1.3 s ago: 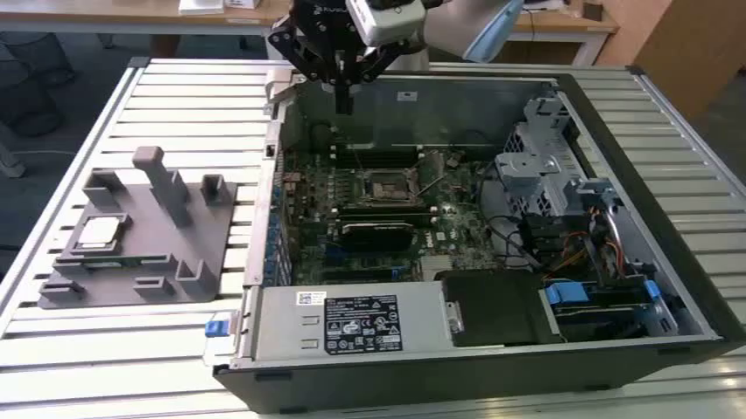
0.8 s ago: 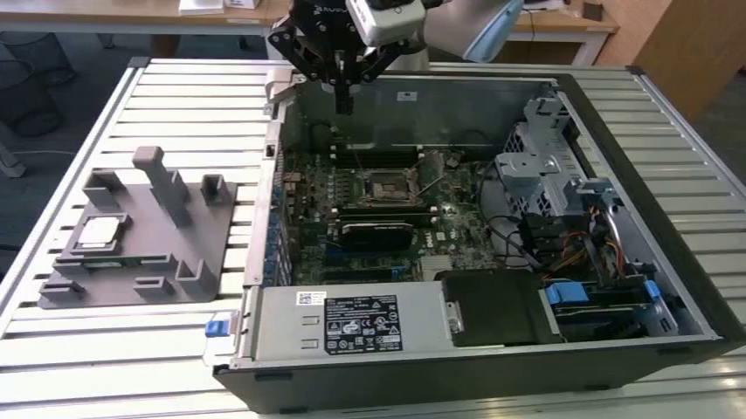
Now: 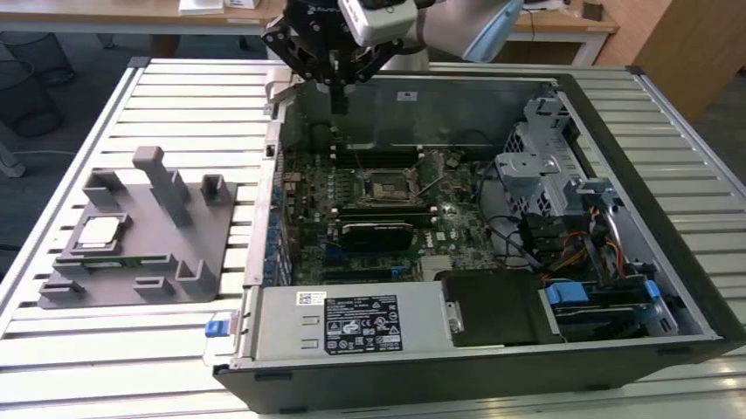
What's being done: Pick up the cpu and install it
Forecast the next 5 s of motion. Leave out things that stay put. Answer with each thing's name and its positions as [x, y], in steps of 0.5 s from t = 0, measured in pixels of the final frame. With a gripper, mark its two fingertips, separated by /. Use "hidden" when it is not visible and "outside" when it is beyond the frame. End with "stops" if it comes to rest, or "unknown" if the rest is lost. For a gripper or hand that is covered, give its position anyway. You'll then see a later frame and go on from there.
gripper: [339, 121]/[338, 121] [329, 121]/[329, 121] [319, 121]/[319, 121] [311, 121]/[310, 121] [302, 121]/[302, 121] [294, 121]/[293, 121] [285, 121]/[284, 121] [277, 122]/[276, 122] [269, 122]/[269, 122] [262, 122]/[261, 122] [254, 122]/[254, 122]

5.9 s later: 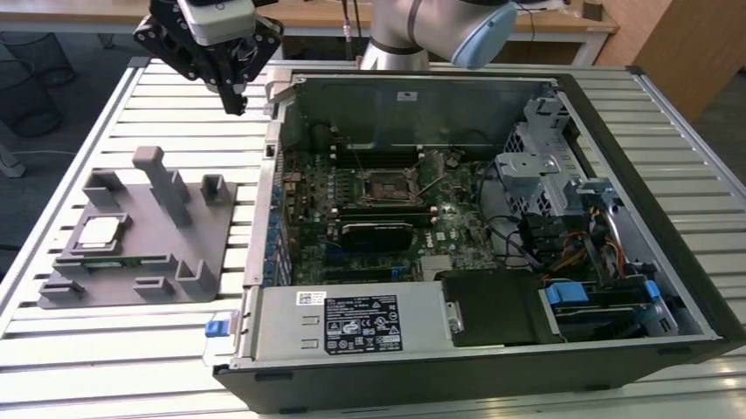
gripper: [241, 122]/[240, 122] [233, 122]/[233, 122] [226, 122]/[226, 122] [219, 122]/[219, 122] [213, 122]/[212, 122] [206, 123]/[205, 123] [198, 123]/[197, 123] [192, 123]/[192, 123] [187, 123]/[186, 123] [181, 123]/[181, 123] [176, 123]/[175, 123]

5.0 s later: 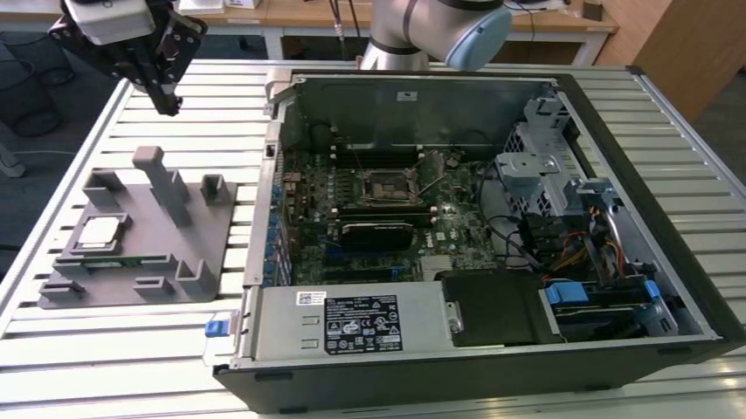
gripper: [176, 123]/[175, 123] [171, 123]/[171, 123] [166, 123]/[165, 123] [159, 124]/[159, 124] [153, 124]/[153, 124] [144, 124]/[144, 124] [126, 124]/[126, 124] [111, 125]/[111, 125] [98, 126]/[98, 126] [81, 128]/[81, 128] [66, 129]/[65, 129]

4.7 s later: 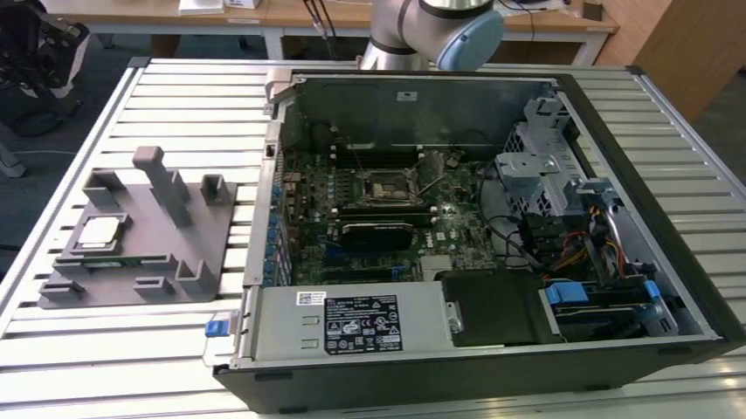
gripper: [75, 128]/[75, 128] [59, 130]/[58, 130] [43, 132]/[42, 132] [31, 133]/[31, 133] [21, 134]/[20, 134] [17, 137]/[16, 137] [20, 141]/[19, 141] [25, 147]/[24, 147] [30, 154]/[29, 153] [43, 159]/[26, 159] [56, 164]/[21, 164]

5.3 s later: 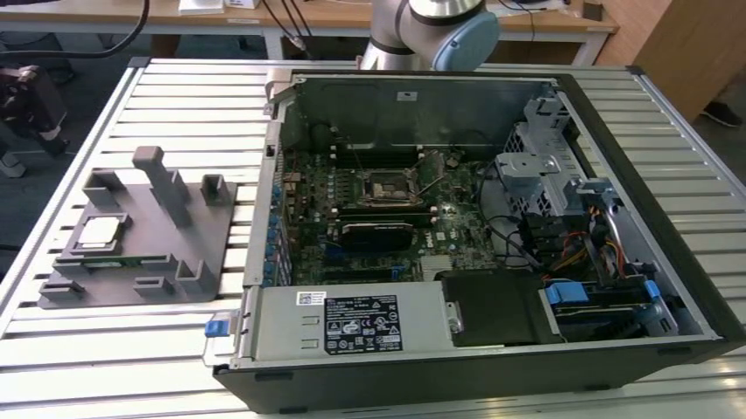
gripper: [63, 166]/[17, 167] [71, 170]/[17, 172] [74, 178]/[20, 179] [77, 186]/[24, 187] [83, 191]/[31, 192] [92, 195]/[41, 197] [99, 200]/[49, 202] [103, 205]/[53, 206] [106, 209]/[57, 211] [109, 214]/[61, 215] [111, 218]/[63, 220]

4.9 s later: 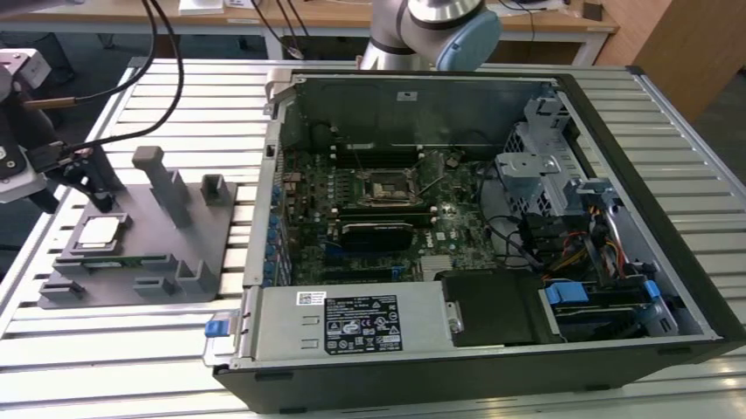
gripper: [111, 217]/[63, 219] [112, 221]/[65, 223] [115, 225]/[69, 227] [117, 228]/[71, 230] [118, 230]/[73, 232] [121, 234]/[76, 236] [123, 238]/[79, 240] [124, 240]/[81, 242] stops

